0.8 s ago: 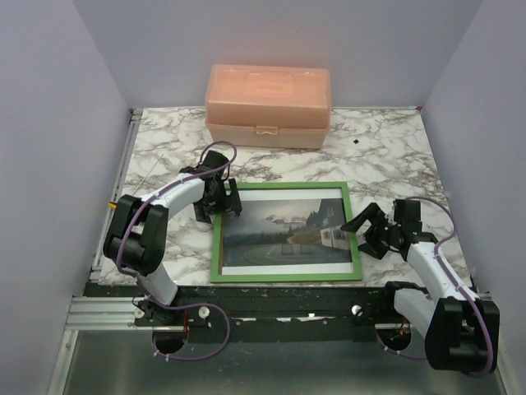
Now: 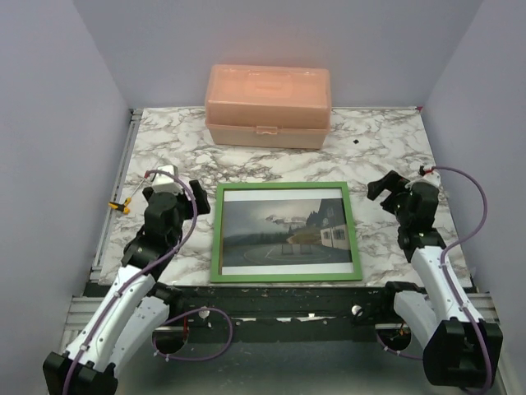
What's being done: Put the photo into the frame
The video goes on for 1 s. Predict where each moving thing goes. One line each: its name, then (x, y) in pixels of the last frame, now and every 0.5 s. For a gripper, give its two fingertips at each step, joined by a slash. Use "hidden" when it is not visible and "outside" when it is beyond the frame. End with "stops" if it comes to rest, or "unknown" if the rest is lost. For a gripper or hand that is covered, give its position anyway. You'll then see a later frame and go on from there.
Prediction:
robot's left gripper: (175, 195)/(204, 191) (166, 201)/(195, 198) (160, 187)/(189, 185)
robot's right gripper: (372, 184)/(395, 196) (377, 197)/(402, 208) (370, 183)/(395, 190)

